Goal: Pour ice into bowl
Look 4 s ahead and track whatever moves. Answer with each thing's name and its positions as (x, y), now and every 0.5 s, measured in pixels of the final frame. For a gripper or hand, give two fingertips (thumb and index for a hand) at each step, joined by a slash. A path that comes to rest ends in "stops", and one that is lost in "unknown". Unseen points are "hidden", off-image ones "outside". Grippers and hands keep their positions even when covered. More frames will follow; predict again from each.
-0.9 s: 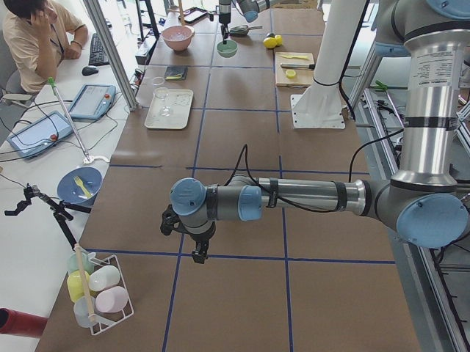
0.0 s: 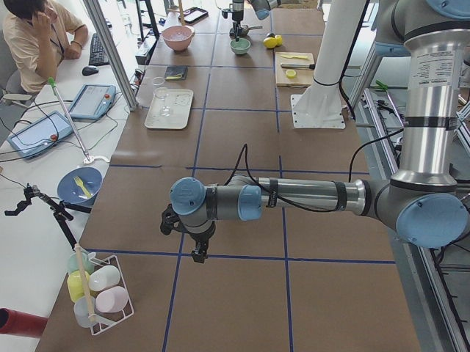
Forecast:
hand on the left: (48, 18)/(43, 12) (48, 18)/(42, 12) (47, 18)/(40, 12) (48, 28)/(41, 24) (51, 51)/(47, 56) (54, 73)/(52, 84) (57, 75)/(57, 86) (59, 74)/(59, 85) (62, 73)/(62, 84)
robot's left gripper: (204, 256)/(212, 230) (204, 256)/(211, 230) (203, 255)/(211, 229) (201, 252)/(209, 226) (197, 248)/(206, 222) stops
robot's right gripper: (236, 42)/(235, 40) (234, 32)/(231, 27) (233, 9)/(231, 3) (236, 1)/outside (237, 2)/outside (237, 2)/outside (237, 3)/outside (237, 3)/outside (233, 5)/outside

